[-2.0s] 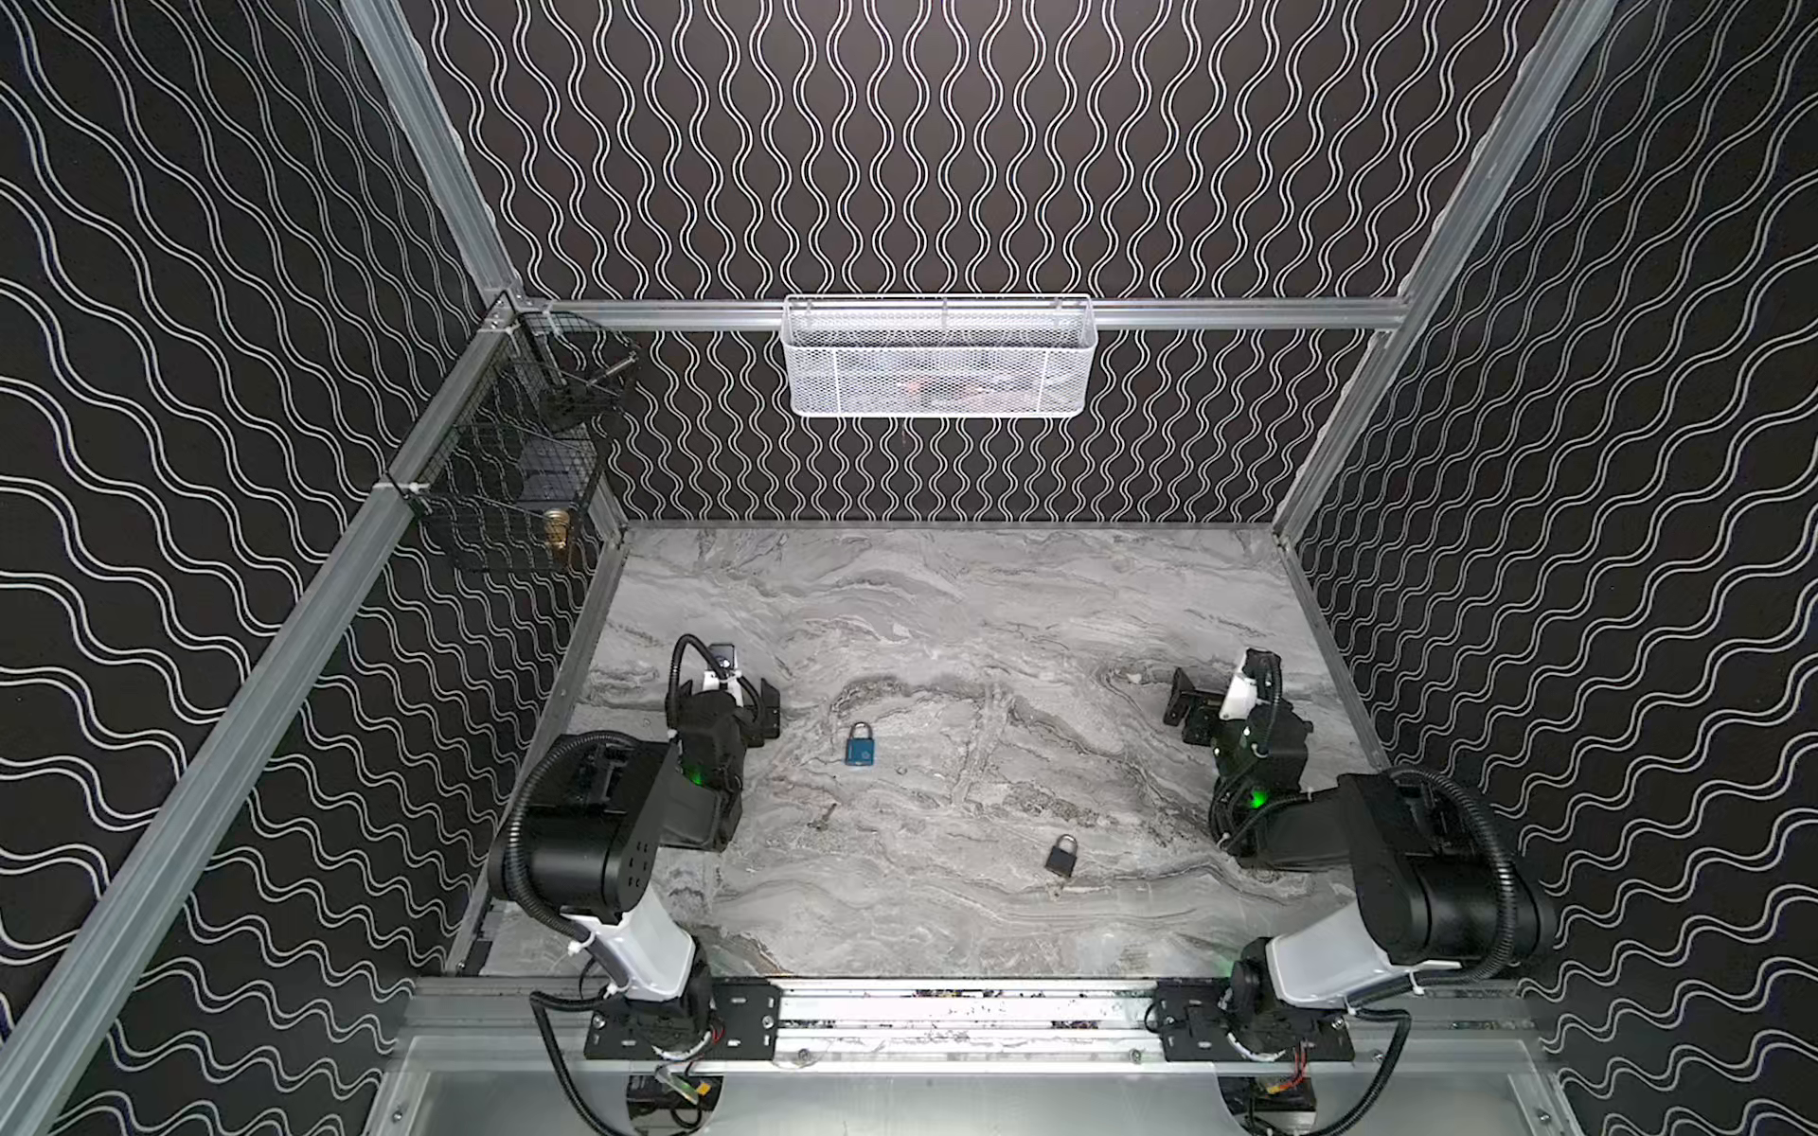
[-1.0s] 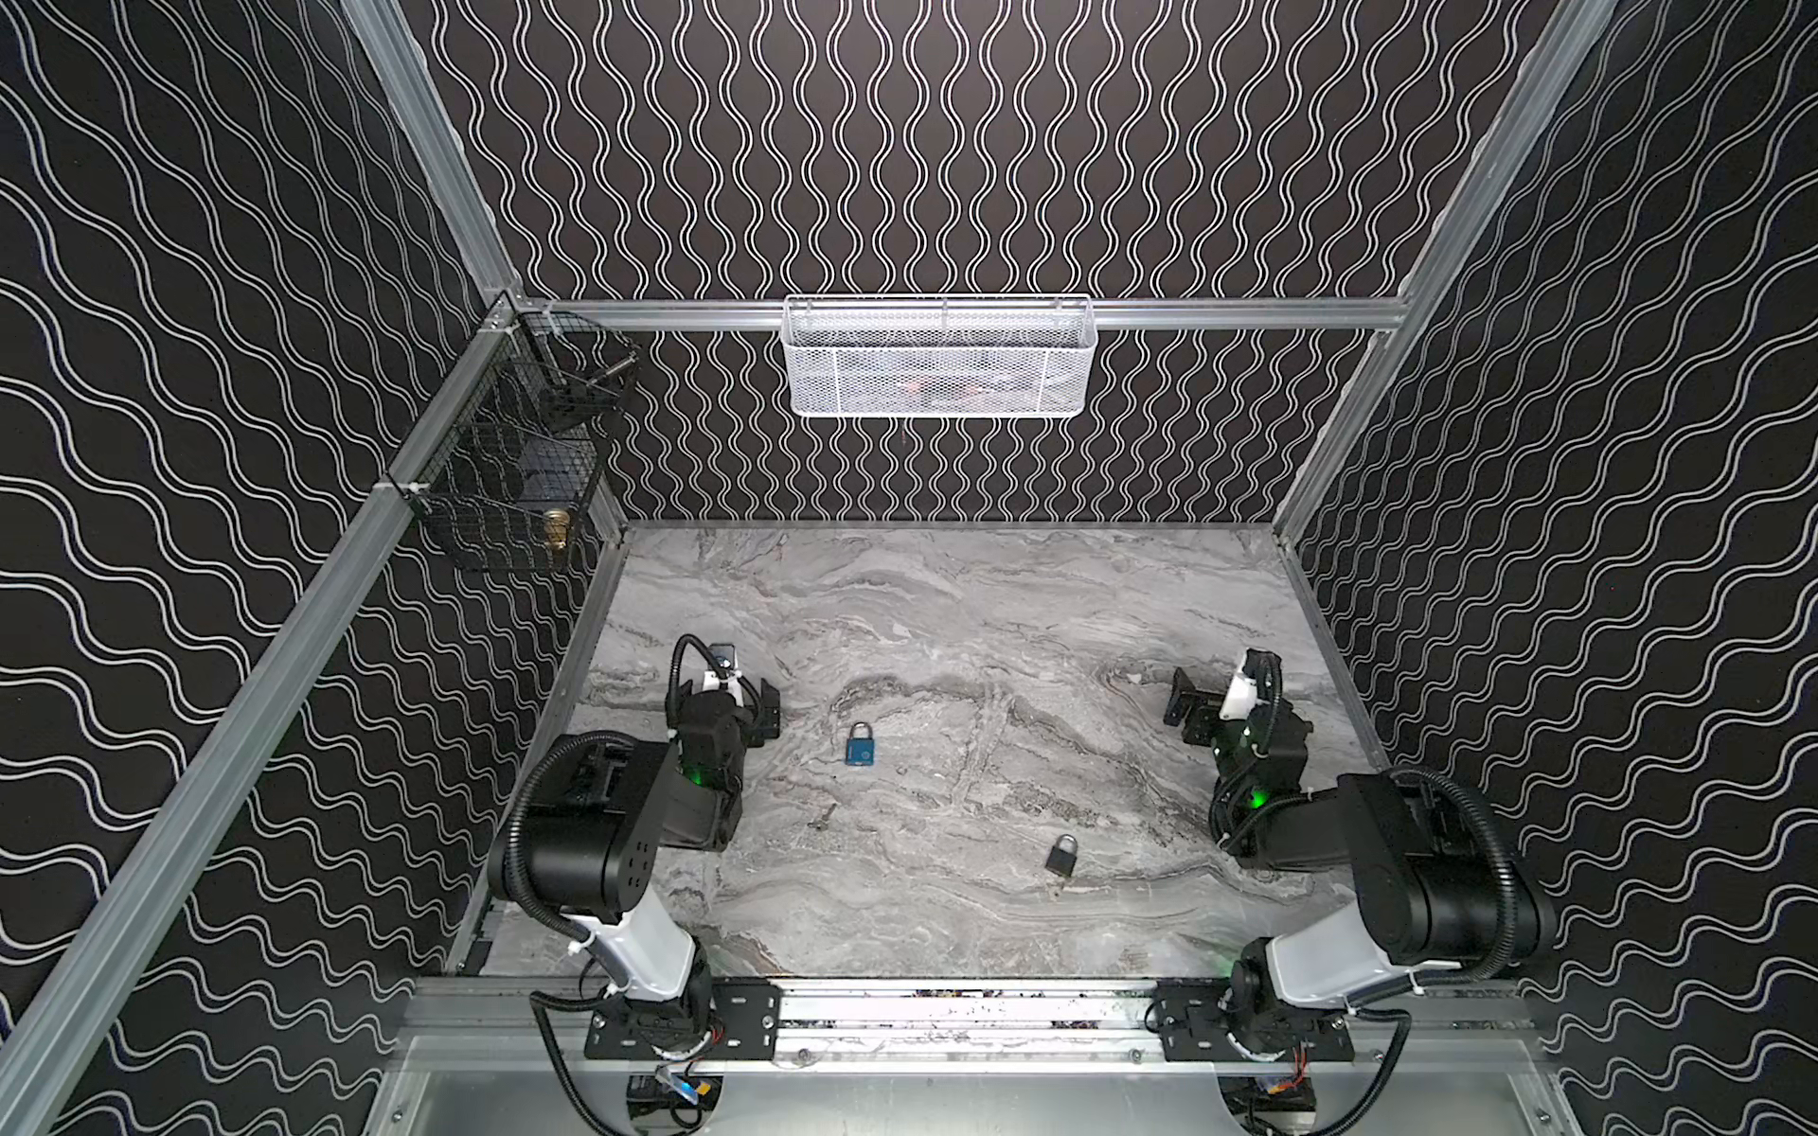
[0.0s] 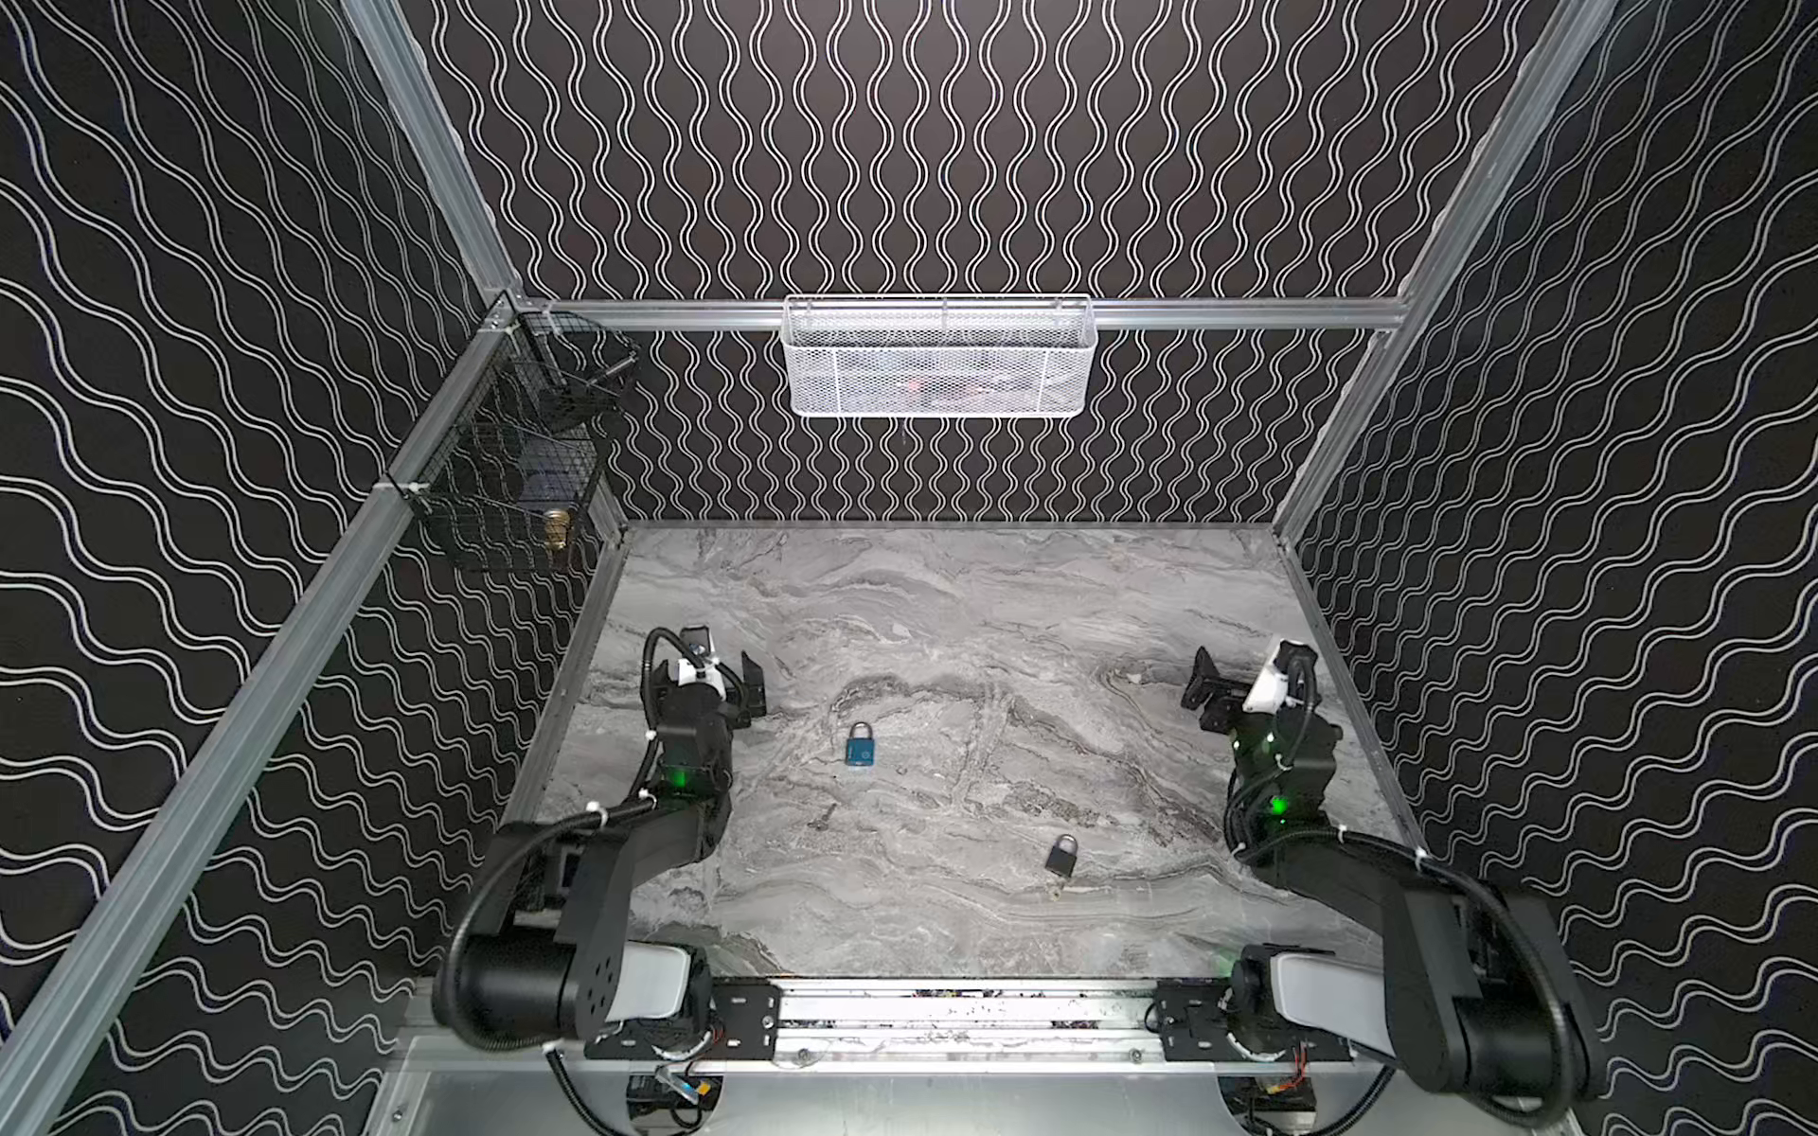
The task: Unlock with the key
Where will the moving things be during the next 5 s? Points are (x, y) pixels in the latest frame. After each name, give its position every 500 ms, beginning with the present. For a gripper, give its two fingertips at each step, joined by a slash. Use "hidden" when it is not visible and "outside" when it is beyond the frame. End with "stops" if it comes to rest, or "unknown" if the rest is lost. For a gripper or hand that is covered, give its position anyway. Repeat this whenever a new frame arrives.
left gripper: (747, 653)/(702, 656) (726, 658)/(687, 666) (756, 662)/(724, 665) (830, 709)/(796, 704) (896, 766)/(865, 755) (946, 809)/(912, 793) stops
right gripper: (1202, 648)/(1247, 656) (1202, 643)/(1238, 647) (1173, 665)/(1204, 655) (1088, 705)/(1114, 683) (1058, 773)/(1081, 745) (1038, 844)/(1058, 811) (1041, 887)/(1059, 857) (1040, 895)/(1060, 873) (1040, 894)/(1058, 877) (1042, 892)/(1054, 883) (1032, 881)/(1038, 875)

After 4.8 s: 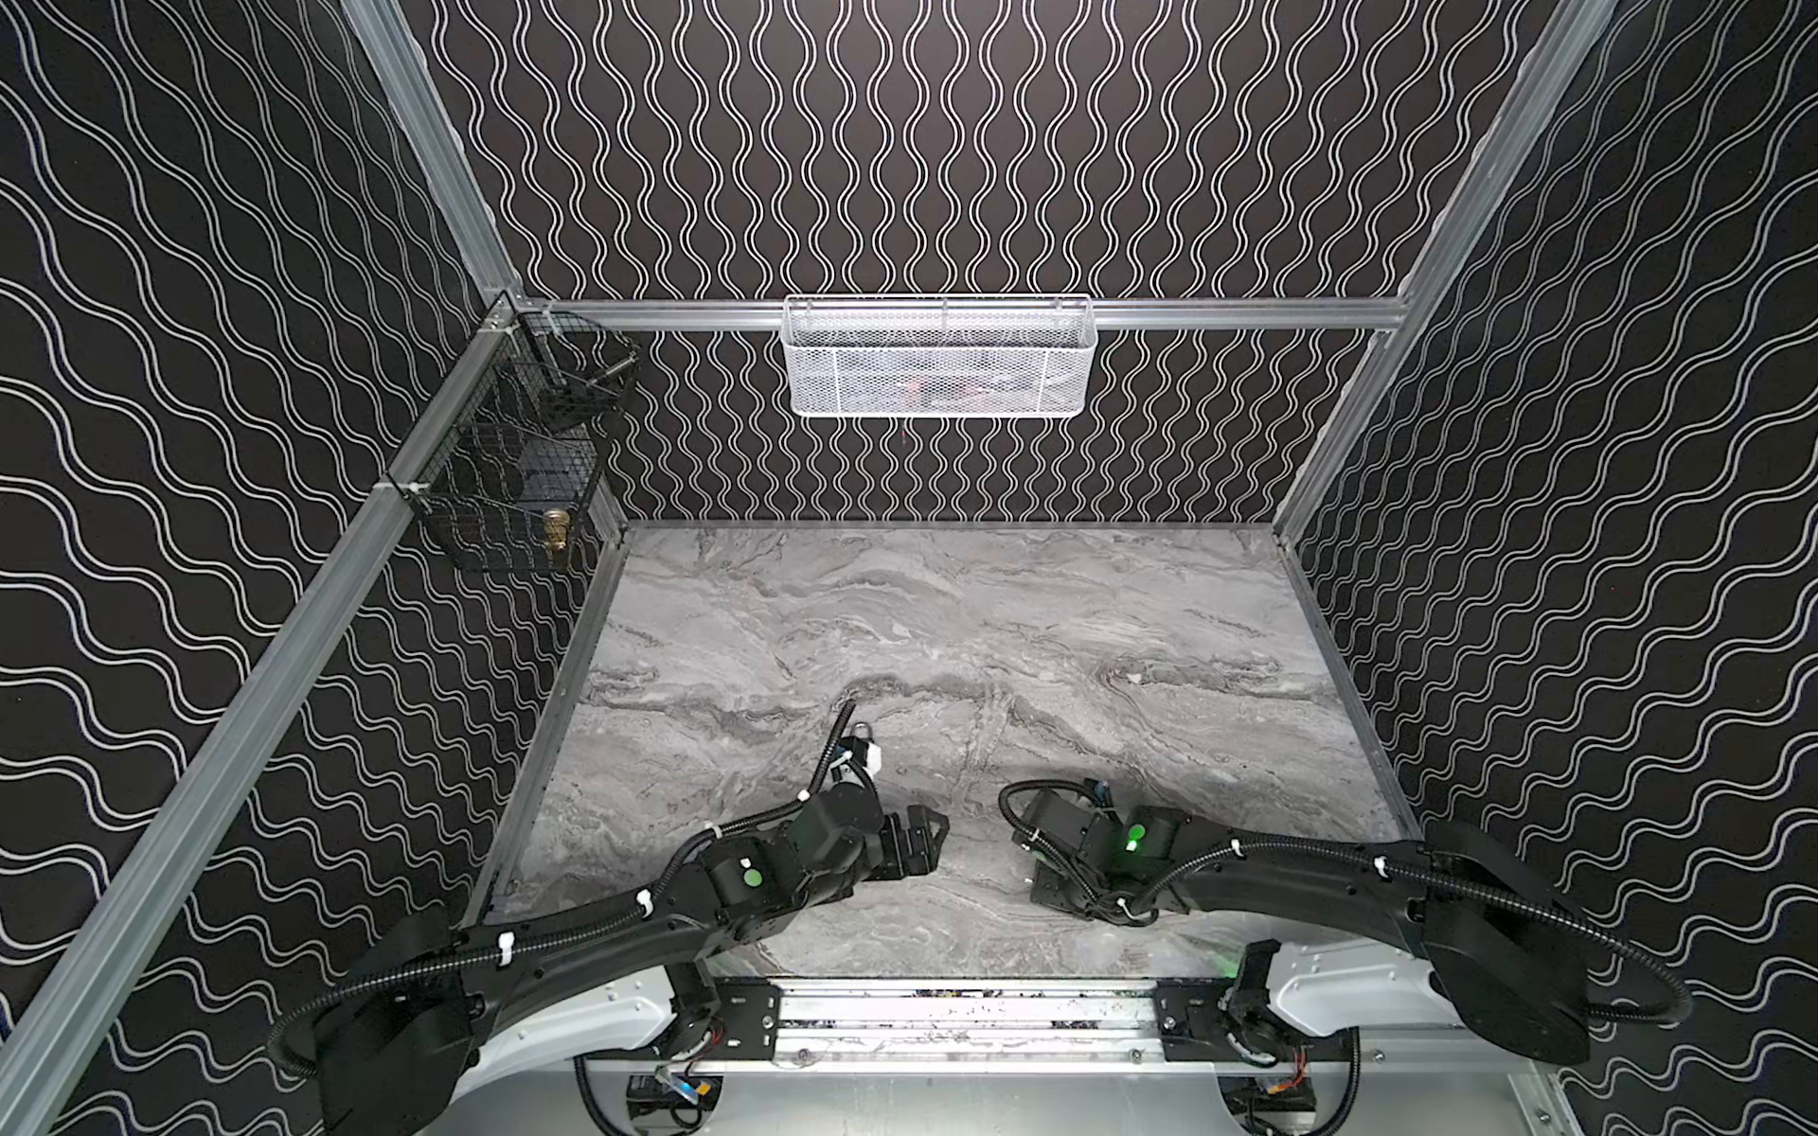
left gripper: (949, 821)/(915, 807) (943, 808)/(906, 796) (935, 792)/(895, 790) (945, 801)/(903, 782) (958, 799)/(923, 771) (961, 789)/(940, 770) (961, 780)/(953, 774) (963, 776)/(957, 770) (958, 765)/(952, 759) (969, 758)/(963, 753) (974, 757)/(968, 751)
right gripper: (1042, 889)/(1048, 883) (1016, 869)/(1022, 864) (990, 836)/(995, 828) (966, 797)/(970, 790) (952, 779)/(955, 773) (949, 775)/(952, 770) (948, 773)/(952, 764) (944, 765)/(952, 747) (972, 727)/(980, 713) (957, 724)/(969, 710) (954, 735)/(963, 717)

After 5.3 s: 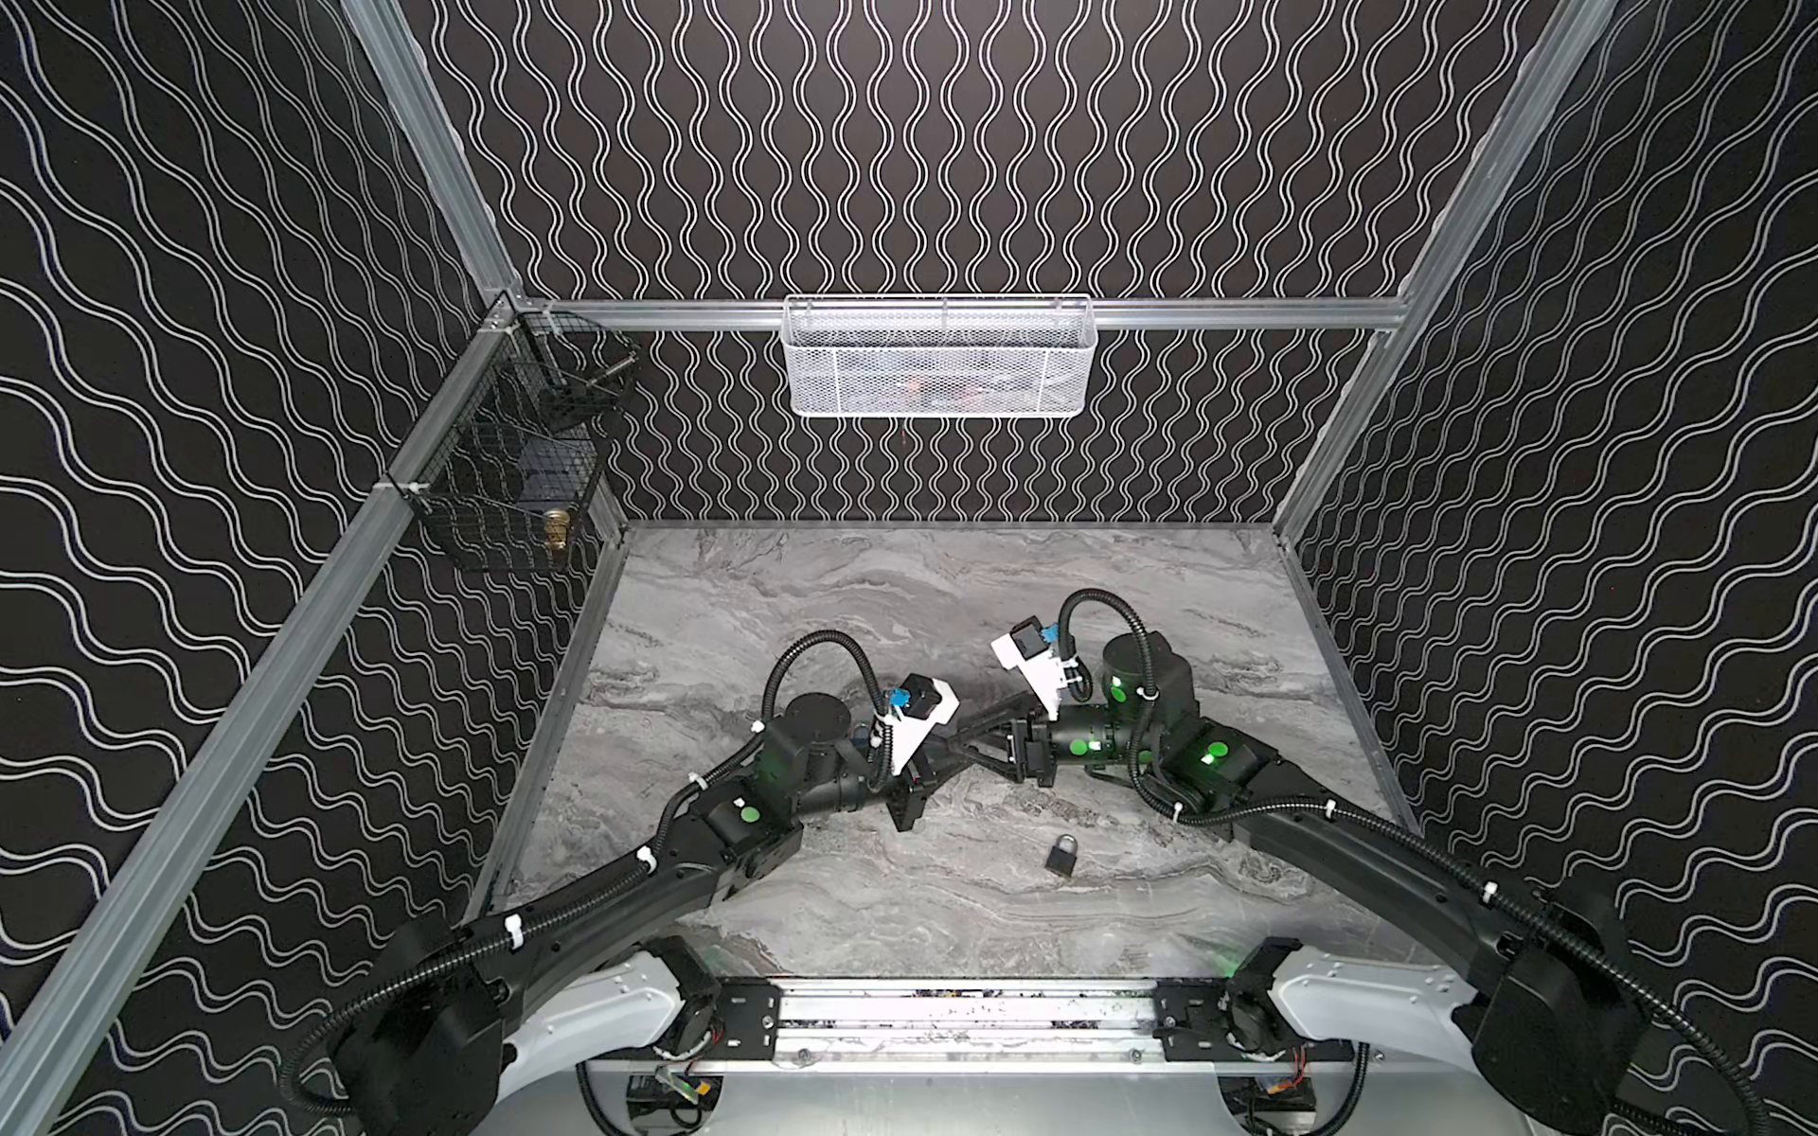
small silver key: hidden hidden hidden (962, 719) (959, 692) (944, 671) (947, 649) (952, 645) (956, 651) (976, 689) (971, 736)
left gripper: (977, 755)/(972, 750) (980, 755)/(974, 750) (981, 756)/(968, 742) (972, 747)/(943, 723) (950, 707)/(917, 689) (946, 662)/(937, 651) (947, 653)/(939, 645) (952, 653)/(946, 648) (958, 659)/(953, 653) (972, 695)/(970, 689) (968, 740)/(965, 734)
right gripper: (952, 741)/(960, 721) (949, 736)/(954, 727) (953, 730)/(956, 724) (959, 711)/(962, 705) (958, 676)/(961, 670) (946, 653)/(949, 646) (947, 638)/(951, 629) (952, 633)/(958, 624) (958, 640)/(970, 629) (988, 689)/(1014, 675) (990, 763)/(1010, 737)

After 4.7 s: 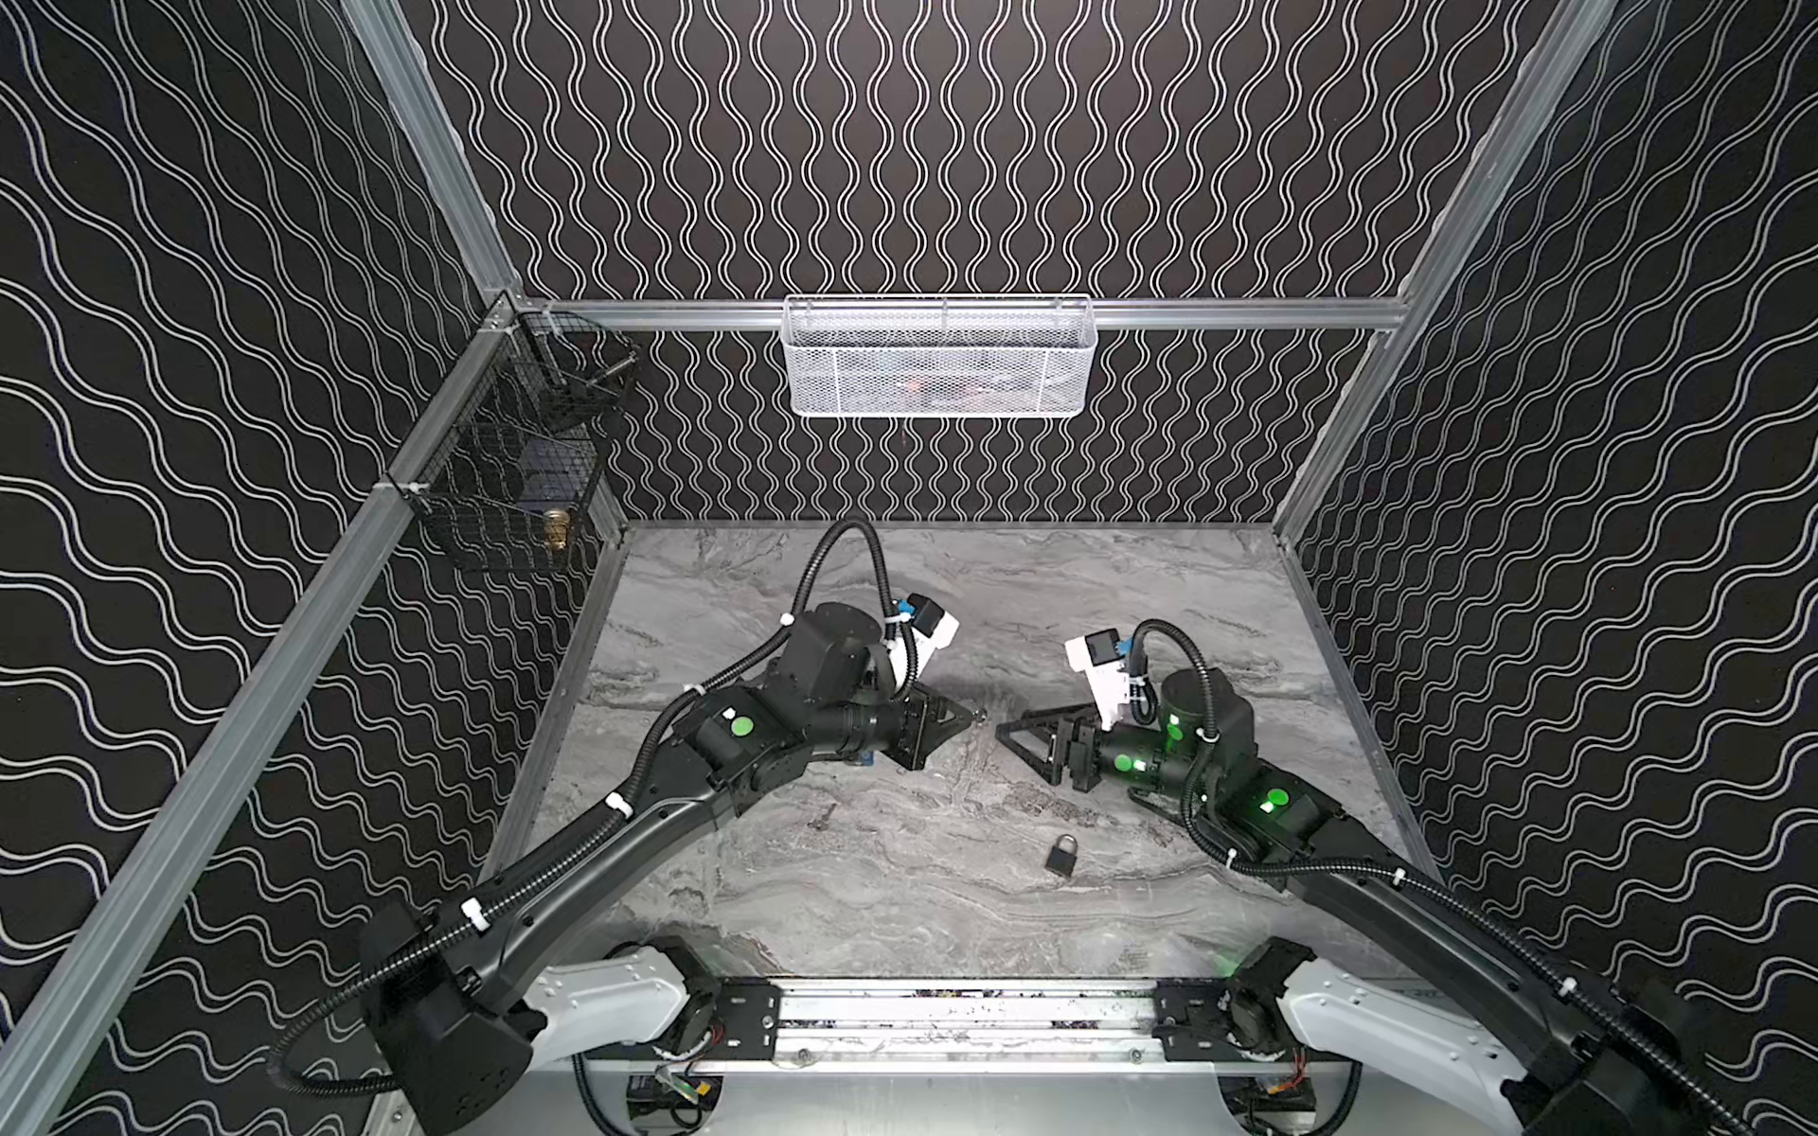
small silver key: (980, 716) (966, 750) (970, 759) (970, 767) (969, 771) (975, 768) (996, 759) (1050, 746) hidden hidden hidden
left gripper: (974, 721)/(972, 716) (963, 753)/(960, 747) (967, 760)/(964, 755) (969, 765)/(966, 760) (969, 768)/(966, 761) (971, 762)/(961, 748) (977, 761)/(954, 737) (991, 818)/(967, 802) (1035, 867)/(1016, 844) (1068, 877)/(1053, 846) (1072, 871)/(1056, 846)
right gripper: (997, 733)/(1026, 713) (986, 784)/(1000, 753) (976, 780)/(981, 751) (969, 778)/(970, 757) (966, 778)/(967, 768) (974, 773)/(974, 767) (999, 762)/(999, 756) (1053, 751)/(1053, 745) (1099, 747)/(1099, 741) stops

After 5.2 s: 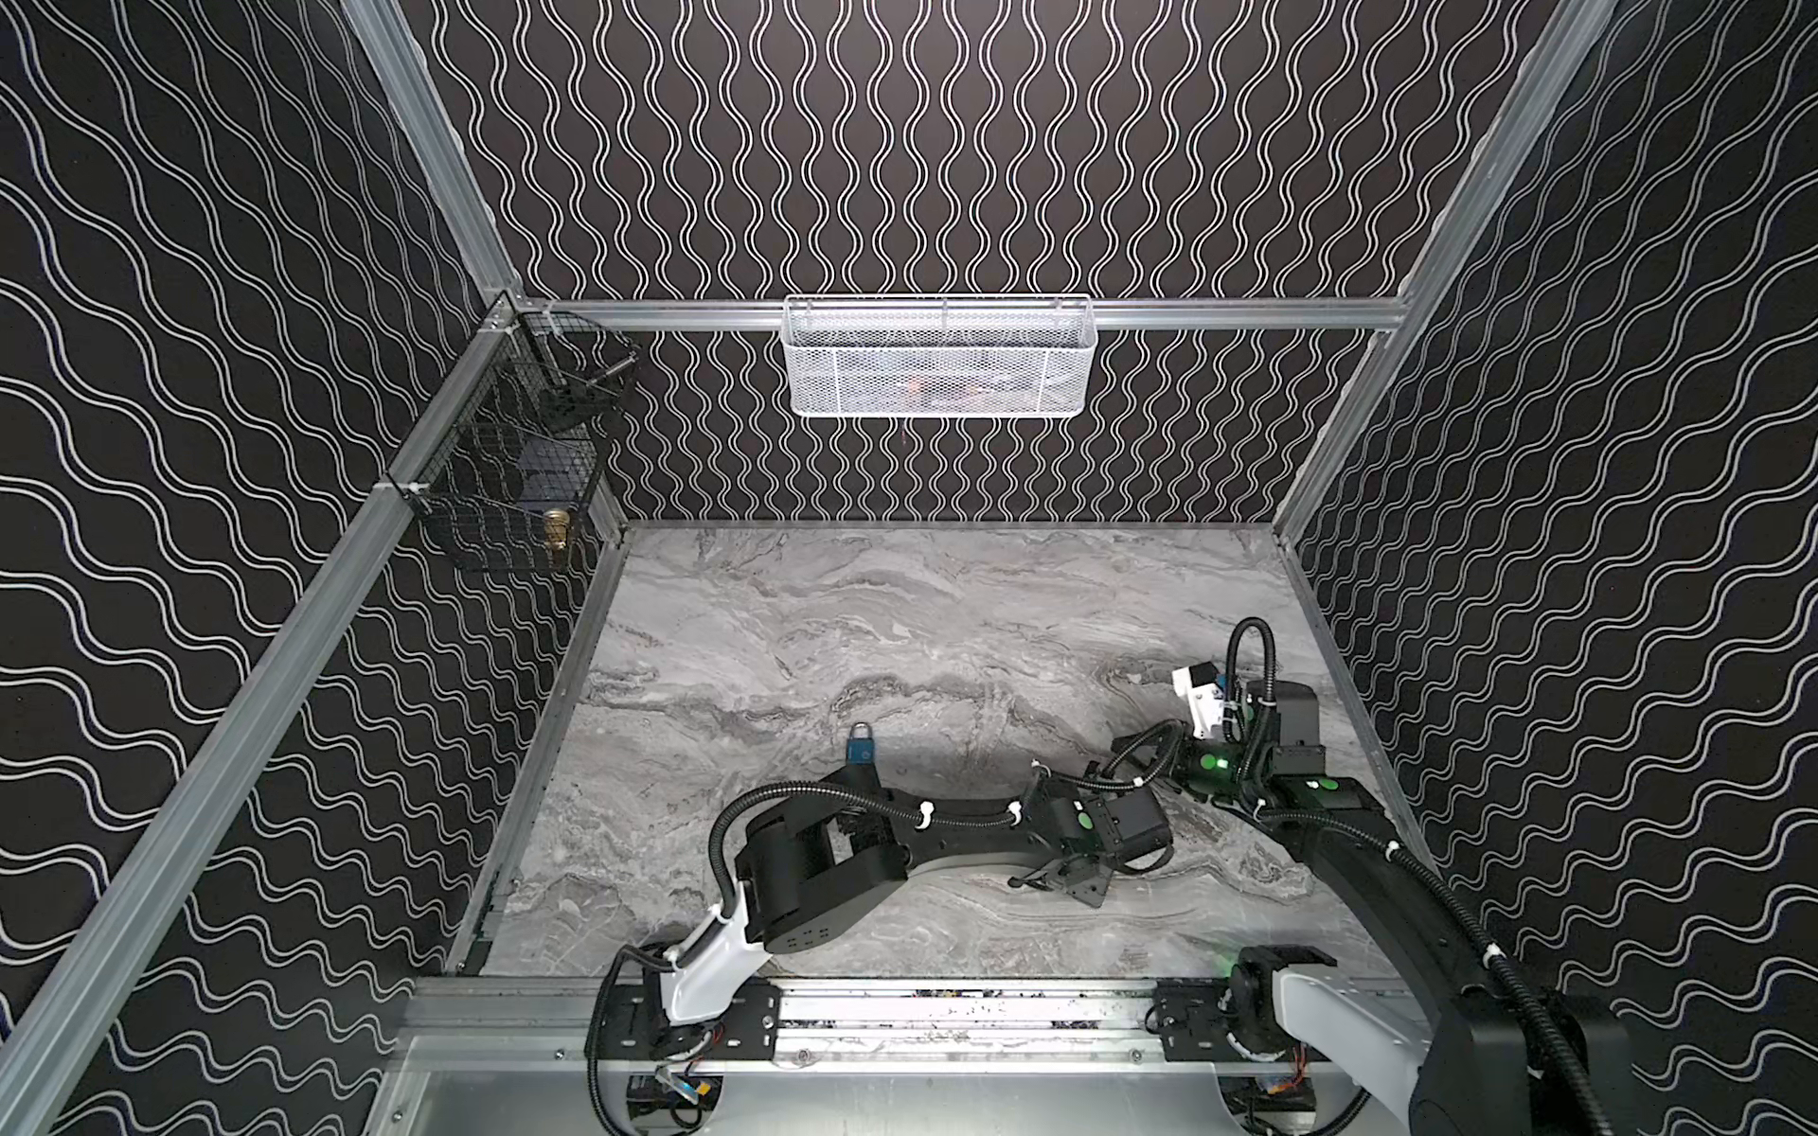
left gripper: (1074, 869)/(1057, 846) (1067, 867)/(1052, 849) (1020, 866)/(1005, 849) (963, 865)/(949, 848) (961, 854)/(947, 837) (951, 849)/(937, 832) (946, 852)/(932, 835) (944, 852)/(929, 835) (940, 852)/(926, 835) (938, 849)/(923, 832) (919, 839)/(905, 822)
right gripper: (1111, 750)/(1111, 744) (1111, 750)/(1111, 744) (1098, 760)/(1098, 754) (1053, 787)/(1053, 781) stops

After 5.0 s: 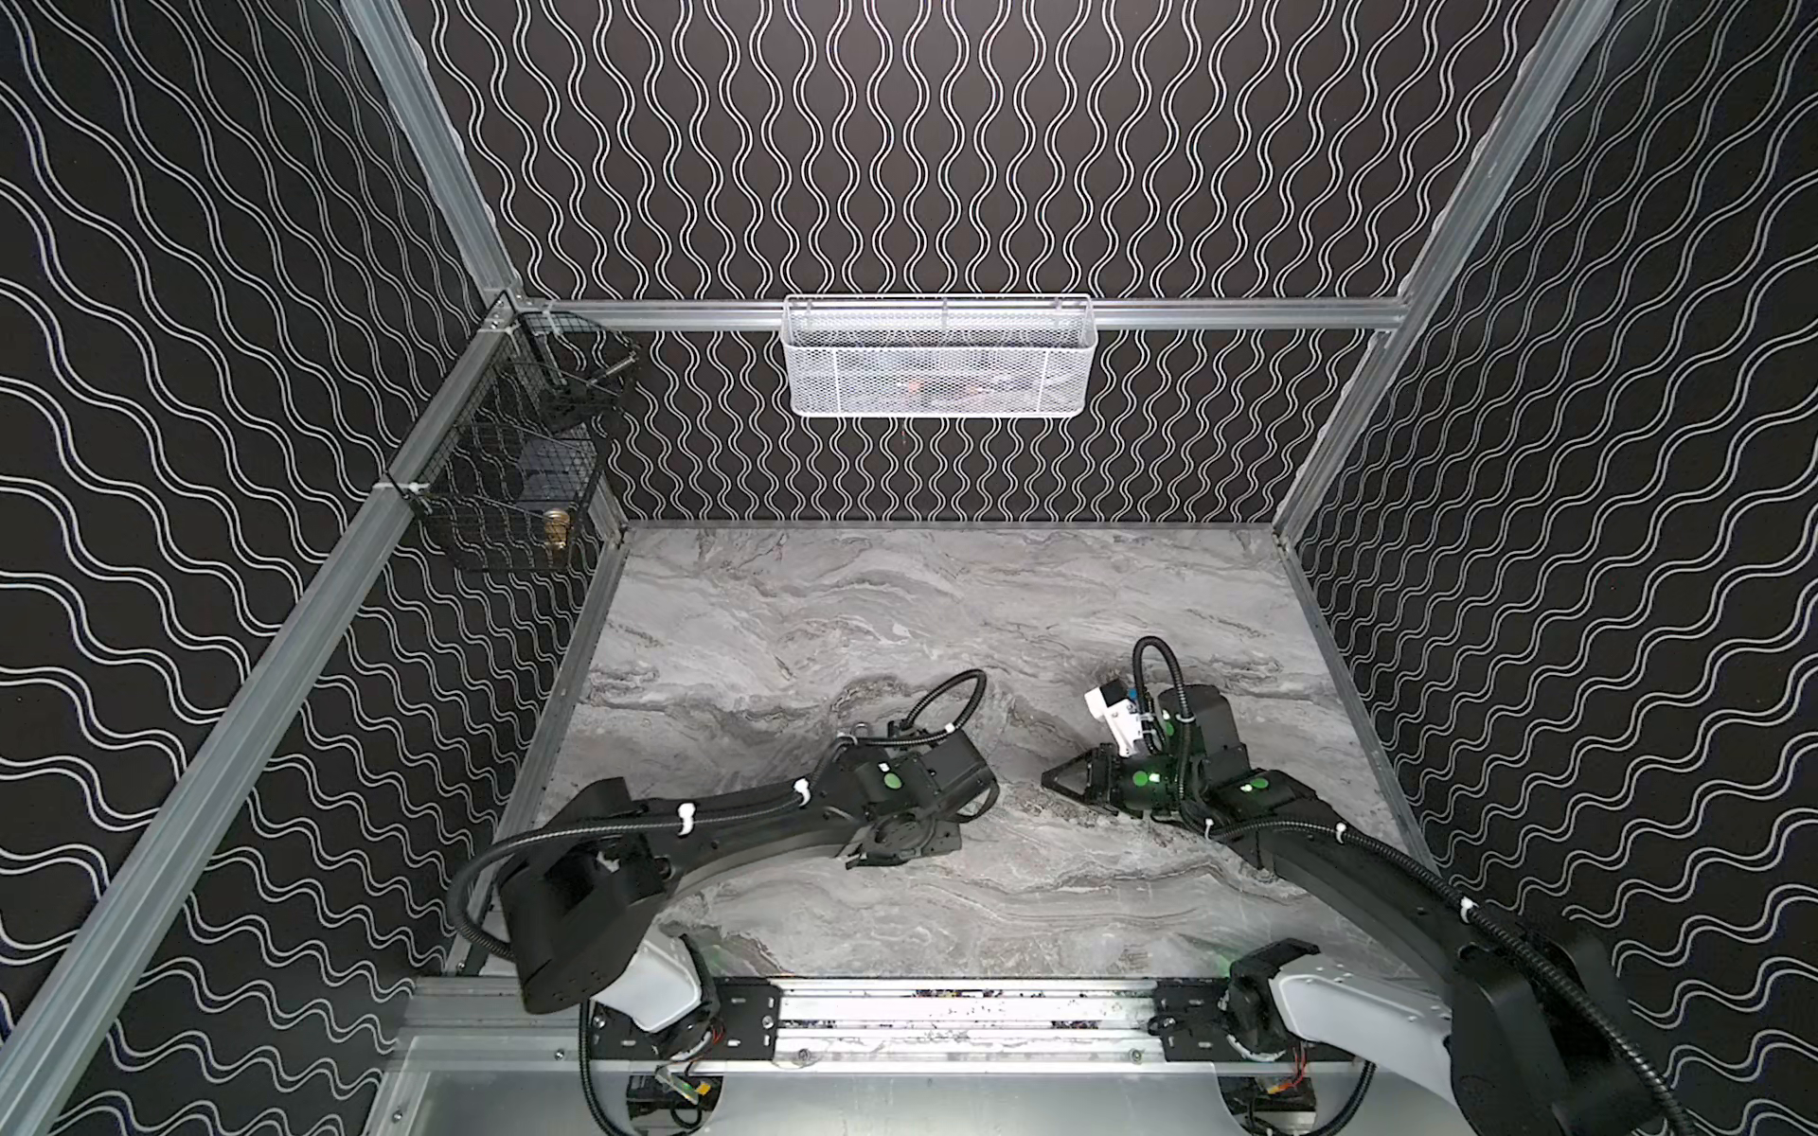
small silver key: (1037, 778) (997, 818) hidden hidden hidden hidden hidden hidden hidden hidden hidden
left gripper: (918, 838)/(903, 821) (903, 818)/(889, 801) (901, 812)/(887, 796) (899, 806)/(885, 791) (898, 801)/(883, 787) stops
right gripper: (1040, 781)/(1040, 775) (1000, 824)/(1000, 818) (968, 818)/(969, 811) (937, 811)/(939, 804) (912, 806)/(915, 797) (911, 803)/(914, 795) (905, 801)/(908, 793) (898, 802)/(901, 793) (900, 795)/(903, 787) stops

